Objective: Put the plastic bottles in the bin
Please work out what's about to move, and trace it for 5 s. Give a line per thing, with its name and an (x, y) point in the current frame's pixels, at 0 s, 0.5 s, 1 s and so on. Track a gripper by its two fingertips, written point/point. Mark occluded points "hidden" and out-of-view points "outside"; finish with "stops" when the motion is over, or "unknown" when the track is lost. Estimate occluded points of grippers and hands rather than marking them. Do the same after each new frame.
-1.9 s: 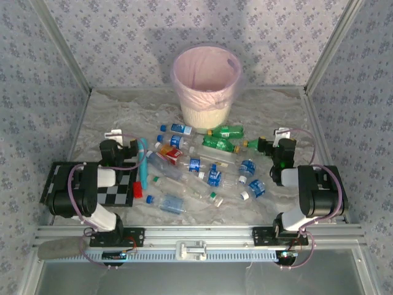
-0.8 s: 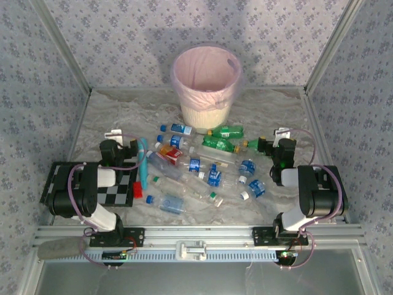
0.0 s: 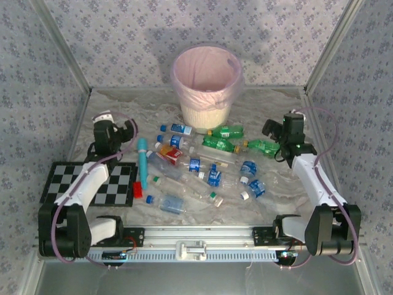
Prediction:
blue-label bottle with white cap: (260, 186) (260, 186) (260, 186) (261, 168) (262, 151) (257, 126) (228, 71) (210, 68) (203, 74) hidden hidden
robot's left gripper: (110, 130)/(130, 122) (137, 140)/(155, 131) (123, 140)/(140, 127) (121, 140)/(137, 126) (117, 140)/(133, 126) (114, 141)/(129, 125) (120, 141)/(135, 127) (121, 143)/(137, 131) (123, 144)/(140, 132) (124, 144)/(140, 132) (130, 145)/(147, 134)
robot's right gripper: (270, 125)/(291, 135) (263, 159)/(281, 175) (258, 174)/(272, 192) (258, 180)/(267, 193) (261, 176)/(268, 187) (258, 113)/(268, 121) (227, 59)/(237, 64) (204, 62)/(213, 66) (197, 71)/(207, 74) (194, 67)/(209, 72) (197, 57)/(217, 64)

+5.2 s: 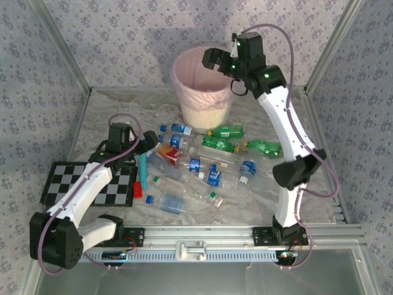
pale-blue-label bottle with blue cap: (168, 203) (168, 203) (168, 203) (169, 204) (171, 205) (173, 206) (176, 205) (175, 208) (166, 202) (156, 164) (163, 99)
robot's left gripper: (137, 148)/(154, 138) (145, 169)/(163, 157) (150, 197)/(167, 182) (154, 205)/(168, 189) (160, 205)/(170, 190) (152, 214)/(163, 197) (164, 213)/(175, 196) (164, 212)/(172, 199) (154, 204)/(161, 193) (141, 161)/(148, 151) (147, 87)/(157, 79)
robot's right gripper: (207, 57)/(229, 65) (239, 106)/(263, 113) (240, 145)/(262, 151) (239, 148)/(260, 154) (238, 147)/(259, 153) (236, 147)/(257, 154) (238, 149)/(259, 155) (238, 149)/(259, 155) (237, 151)/(259, 157) (235, 150)/(256, 156) (233, 150)/(254, 157)

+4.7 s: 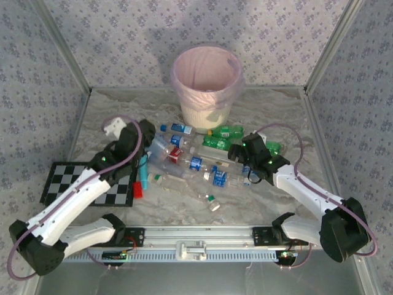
pale-blue-label bottle with blue cap: (153, 141) (170, 71) (198, 48) (202, 72) hidden hidden hidden hidden hidden hidden hidden
robot's left gripper: (139, 134)/(147, 124) (157, 59)/(169, 52) (188, 34)/(201, 32) (196, 64)/(208, 65) (193, 64)/(211, 66) (189, 55)/(212, 58) (165, 105)/(187, 106) (153, 154)/(172, 148) (158, 155)/(175, 148) (159, 156)/(176, 149) (156, 156)/(172, 147)
robot's right gripper: (234, 151)/(255, 156) (233, 150)/(253, 156) (232, 149)/(253, 155) (234, 150)/(255, 156) (234, 150)/(255, 156) (225, 156)/(246, 158) (236, 161)/(258, 165) (246, 157)/(267, 165) (243, 160)/(261, 167) (245, 162)/(260, 168) (248, 161)/(259, 165)

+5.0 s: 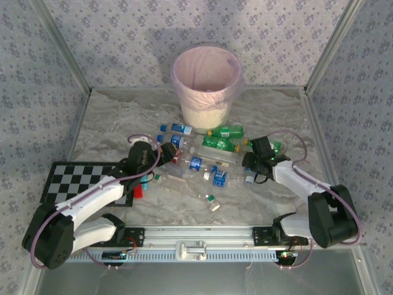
blue-label bottle with white cap: (251, 164) (251, 147) (233, 109) (216, 74) (197, 63) (195, 76) hidden hidden hidden hidden hidden
robot's left gripper: (156, 156)/(172, 147) (142, 154)/(158, 144) (139, 157)/(153, 146) (136, 160)/(150, 148) (135, 163)/(149, 152) (132, 168)/(147, 157) (132, 170)/(147, 159) (137, 169)/(148, 156) (148, 181)/(160, 166) (155, 189)/(167, 171) (161, 190)/(172, 173)
robot's right gripper: (248, 161)/(259, 165) (245, 144)/(256, 147) (233, 98)/(243, 99) (207, 66)/(217, 67) (191, 62)/(202, 62) (188, 74)/(203, 74) (184, 70)/(206, 68) (201, 90)/(225, 85) (221, 140)/(243, 140) (222, 141)/(244, 143) (223, 142)/(246, 144)

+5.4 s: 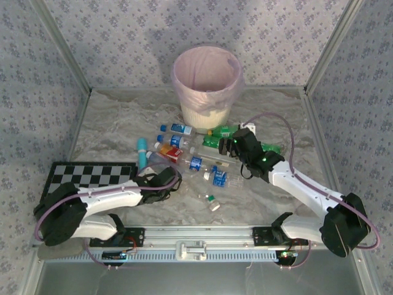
clear bottle with green neck band: (170, 183) (170, 183) (158, 167) (149, 139) (159, 94) (180, 60) (196, 51) (201, 65) hidden hidden hidden
robot's left gripper: (165, 188)/(173, 176) (167, 186)/(175, 174) (159, 176)/(166, 165) (135, 148)/(144, 138) (153, 92)/(164, 87) (176, 56)/(188, 55) (191, 52)/(203, 52) (195, 68)/(207, 71) (191, 67)/(210, 71) (188, 61)/(209, 65) (164, 105)/(185, 104)
robot's right gripper: (225, 142)/(247, 144) (226, 143)/(249, 145) (227, 144)/(250, 146) (226, 144)/(249, 146) (226, 143)/(248, 146) (228, 144)/(250, 147) (230, 143)/(252, 147) (231, 143)/(253, 147) (232, 143)/(254, 147) (233, 144)/(255, 148) (241, 147)/(262, 153)

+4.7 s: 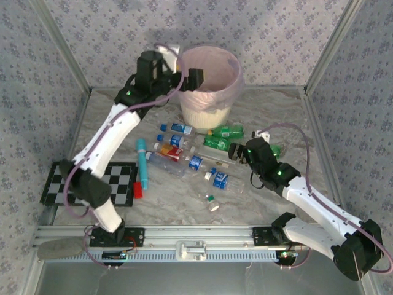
green bottle with yellow cap: (264, 149) (264, 149) (264, 149) (264, 149) (264, 149) (264, 150) (264, 140) (259, 121) (231, 92) (203, 63) (201, 79)
robot's left gripper: (179, 68)/(200, 72) (157, 126)/(177, 123) (158, 158)/(175, 151) (157, 158)/(175, 149) (149, 160)/(166, 151) (146, 161)/(162, 151) (140, 160)/(157, 149) (129, 158)/(145, 144) (133, 159)/(148, 147) (134, 161)/(149, 149) (133, 164)/(148, 152)
robot's right gripper: (235, 146)/(257, 150) (250, 146)/(270, 157) (265, 147)/(279, 164) (268, 145)/(275, 166) (260, 140)/(264, 160) (259, 143)/(262, 158) (263, 141)/(265, 153) (259, 115)/(264, 124) (229, 64)/(237, 69) (198, 61)/(208, 63) (195, 76)/(208, 77)

